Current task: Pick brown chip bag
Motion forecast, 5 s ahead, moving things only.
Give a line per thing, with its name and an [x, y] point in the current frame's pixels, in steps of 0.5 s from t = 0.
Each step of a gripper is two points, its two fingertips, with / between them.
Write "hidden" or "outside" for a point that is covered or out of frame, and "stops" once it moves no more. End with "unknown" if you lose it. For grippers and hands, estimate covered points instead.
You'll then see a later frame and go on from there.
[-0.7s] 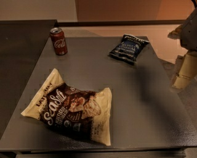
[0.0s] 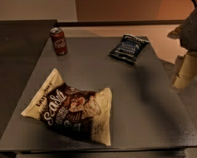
brown chip bag: [71, 110] [71, 110] [71, 110] [71, 110] [71, 110] [71, 110] [70, 110] [70, 108] [70, 103] [73, 89] [72, 73]
robot gripper: [173, 91]/[167, 36] [156, 102]/[148, 46] [138, 114]/[128, 55] [123, 124]/[112, 64] [110, 131]/[102, 72] [100, 135]/[96, 80] [96, 134]/[94, 87] [93, 129]/[93, 95] [92, 117]/[92, 105] [94, 102]/[94, 91] [96, 88]/[95, 77]

